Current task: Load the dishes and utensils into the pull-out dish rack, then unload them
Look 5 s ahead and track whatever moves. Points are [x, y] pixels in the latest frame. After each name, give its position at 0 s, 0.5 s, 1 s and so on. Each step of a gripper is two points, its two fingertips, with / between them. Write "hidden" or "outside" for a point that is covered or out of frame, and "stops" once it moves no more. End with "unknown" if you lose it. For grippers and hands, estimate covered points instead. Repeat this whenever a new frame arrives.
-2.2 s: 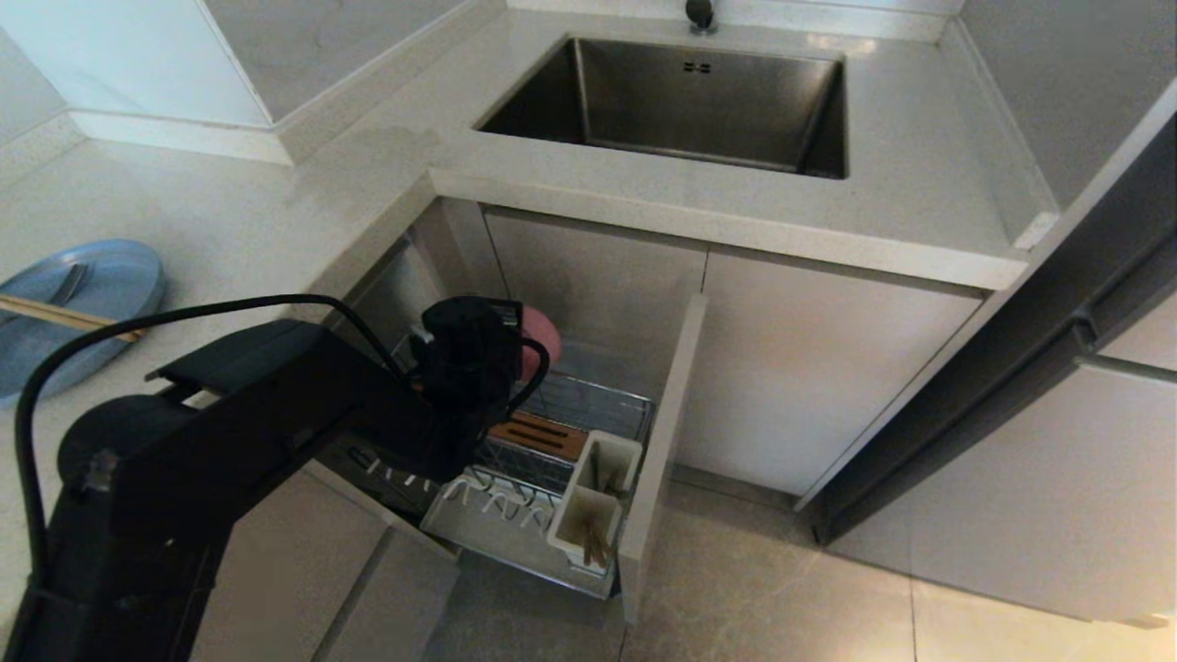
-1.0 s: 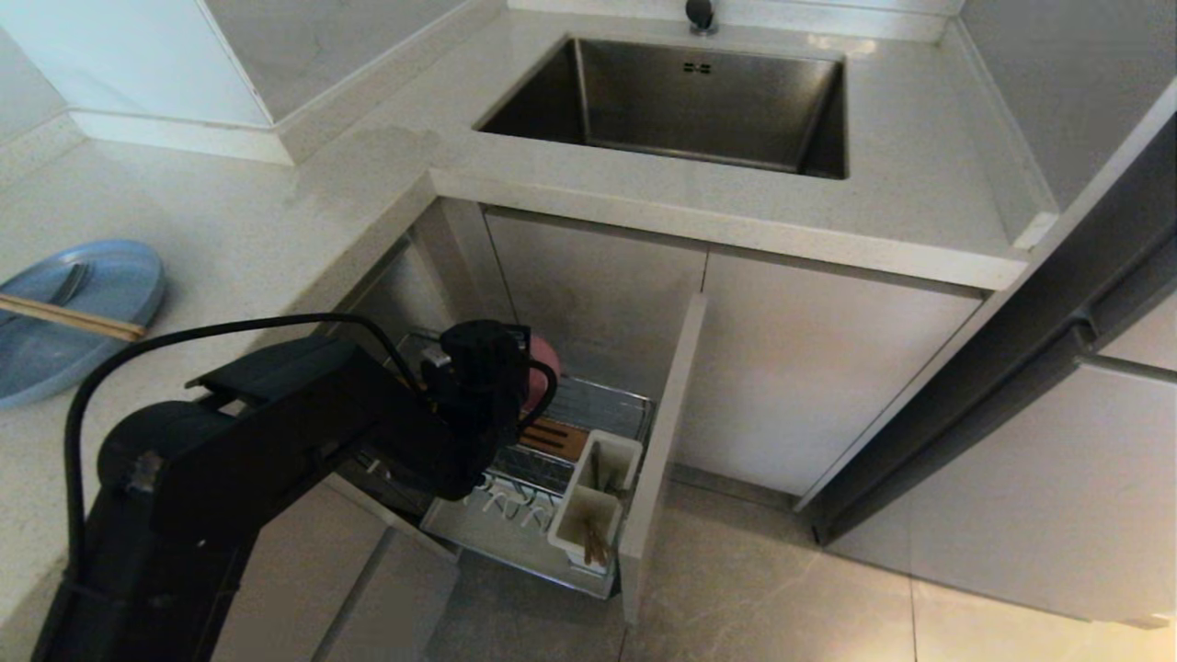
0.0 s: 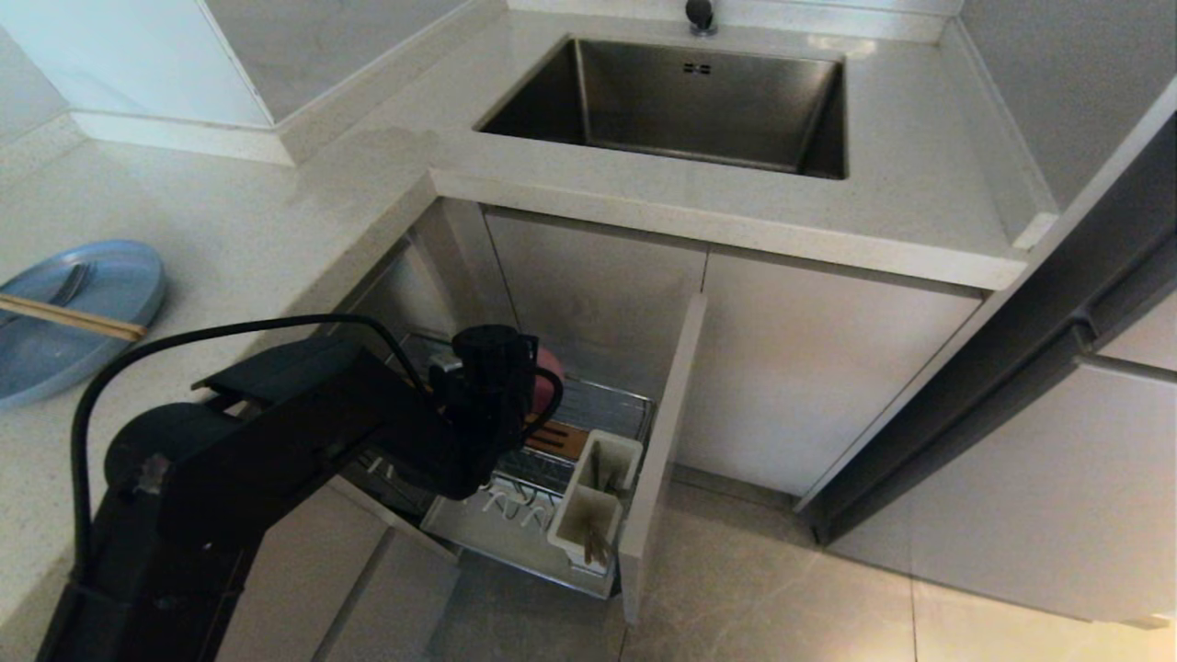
robot's left gripper: [527, 348]/[527, 347] [526, 362]/[530, 328] [520, 370]/[527, 317] [514, 371]/[524, 309] [498, 350]/[505, 282] [484, 327]/[486, 314] [482, 354]/[482, 352] [420, 313]/[422, 311] [247, 171]/[250, 170] [102, 50]/[105, 49] [52, 163]/[55, 162]

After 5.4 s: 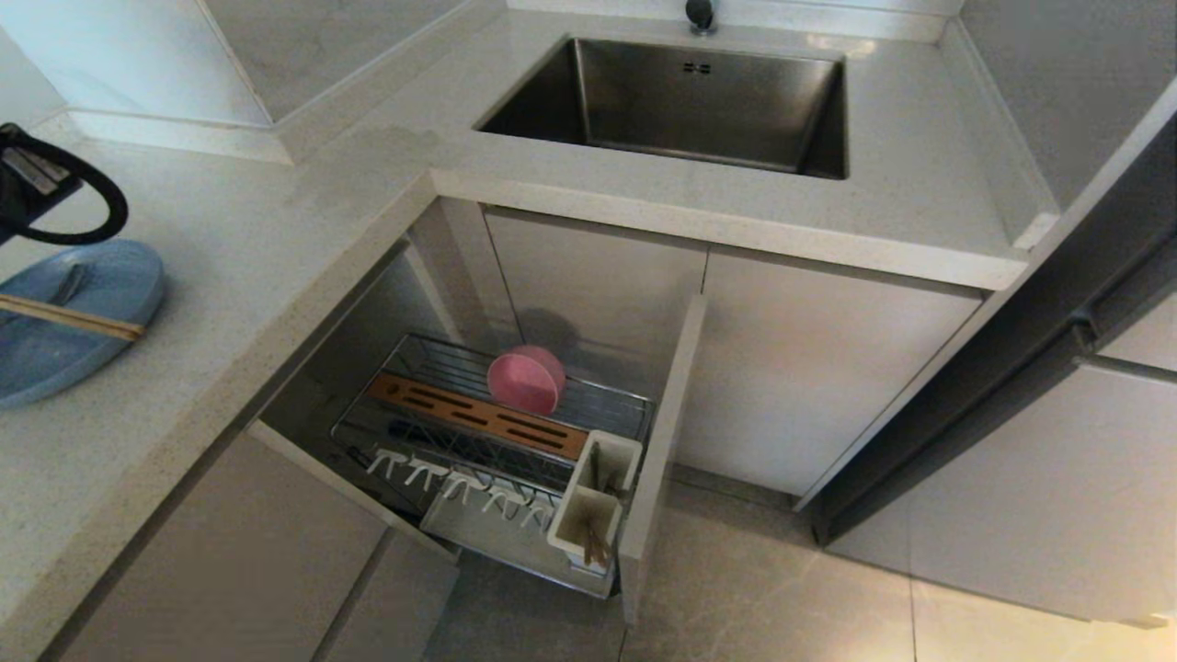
robot's left gripper: [6, 218]/[9, 216] [24, 261]/[27, 259] [25, 273]/[28, 271] [3, 298]/[49, 258] [9, 321]/[80, 247] [29, 339]/[104, 255] [31, 344]/[106, 258] [34, 347]/[108, 262] [62, 323]/[86, 295] [71, 316]/[77, 309] [24, 282]/[30, 274]

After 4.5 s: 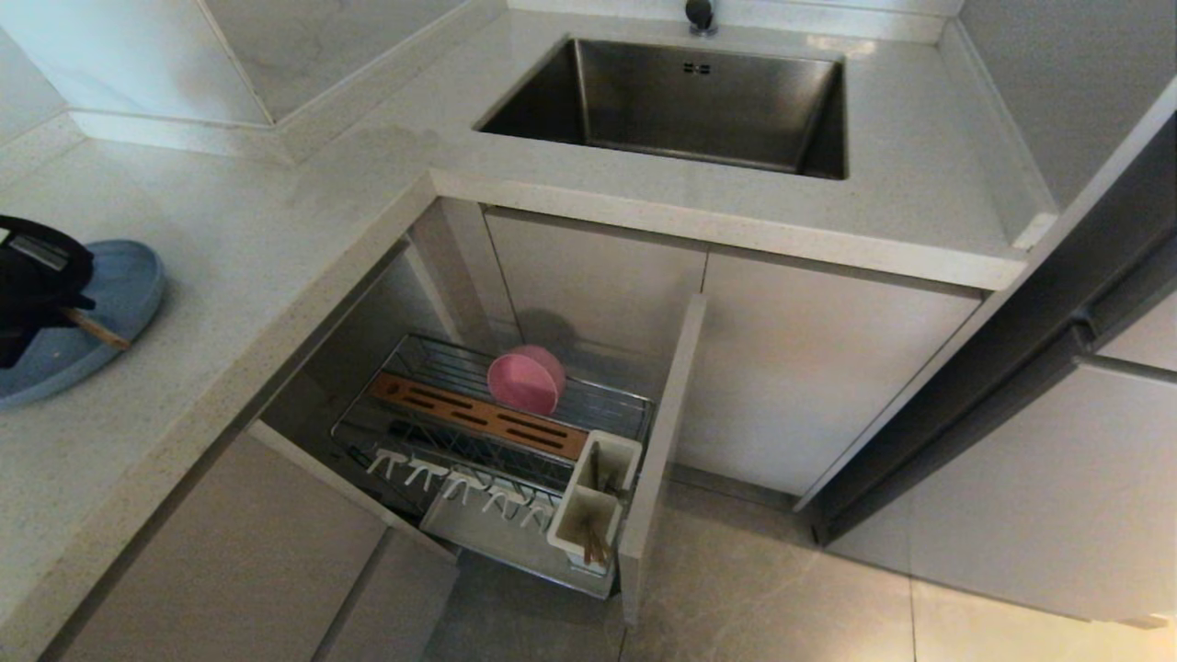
wooden chopstick: [59, 309] [52, 302] hidden hidden [53, 338] [126, 446] [242, 514] [349, 568] [419, 569] [490, 570] [528, 558]
robot's left gripper: [71, 315]/[77, 308] [29, 286]/[35, 279] outside [45, 243]/[54, 236] [113, 373]/[123, 370] [195, 456]/[203, 457] [312, 532]/[318, 536] [403, 592]/[409, 597] [457, 602]/[463, 606] [507, 588]/[514, 591] [533, 572]/[540, 575]

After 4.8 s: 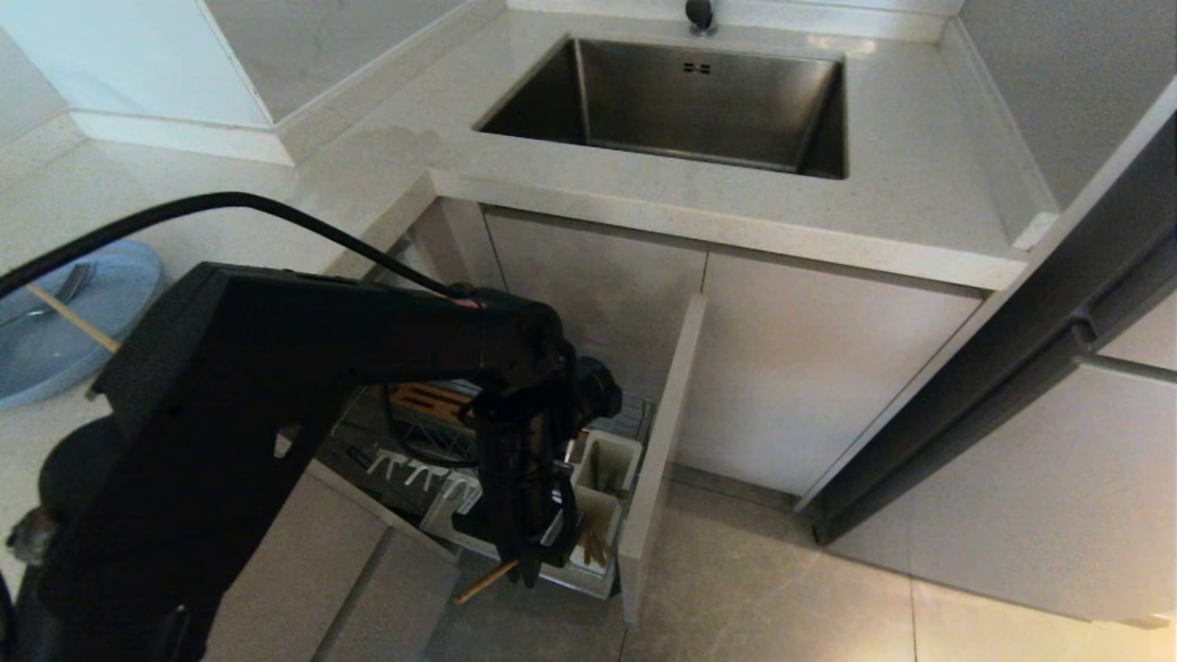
wooden chopstick: [519, 561] [541, 555] [552, 552] [577, 548] [587, 543] [588, 537] stops
robot's left gripper: [522, 577]/[529, 580] [544, 569]/[550, 572] [555, 566]/[562, 568] [580, 561]/[587, 561] [594, 557]/[600, 556] [575, 557]/[613, 554] [558, 546]/[626, 540] [519, 521]/[606, 516] [489, 486]/[571, 481] [479, 427]/[482, 426] [306, 278]/[310, 277]

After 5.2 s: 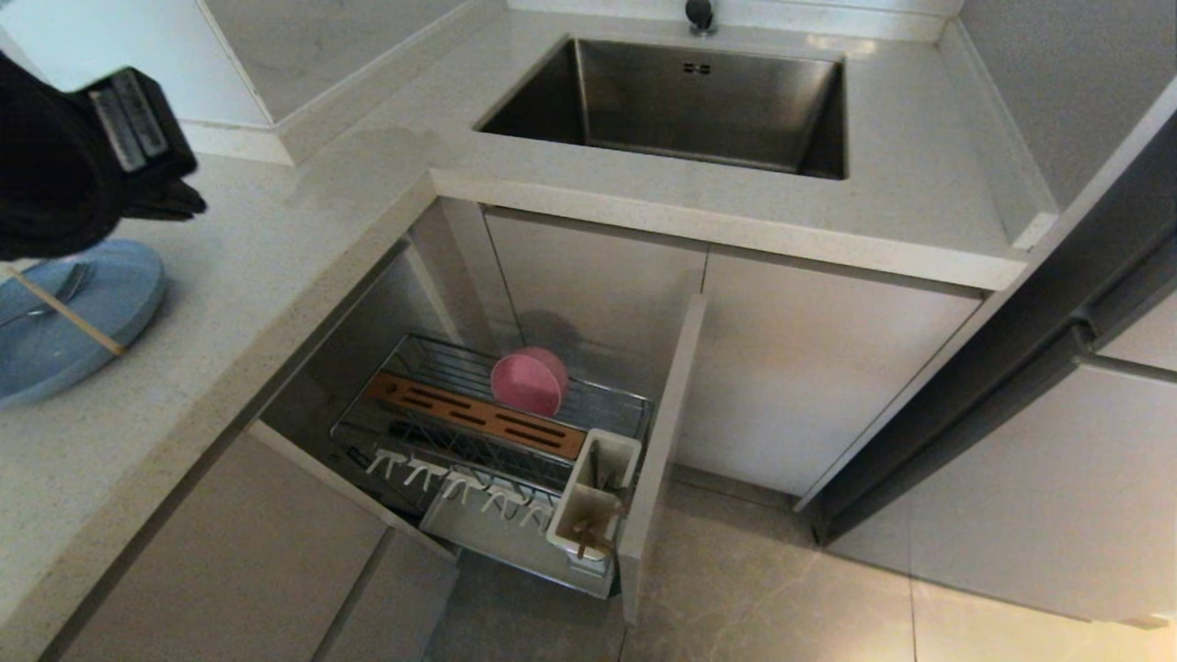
wooden chopstick: [64, 309] [64, 309] [64, 309] [57, 312] [45, 318] stops
robot's left gripper: [187, 201]/[191, 200] outside outside [68, 271]/[70, 269] [50, 295]/[110, 247] [52, 313]/[134, 248] [26, 288]/[117, 211] outside/[81, 221] outside/[68, 257] outside/[90, 271] [3, 369]/[99, 280]

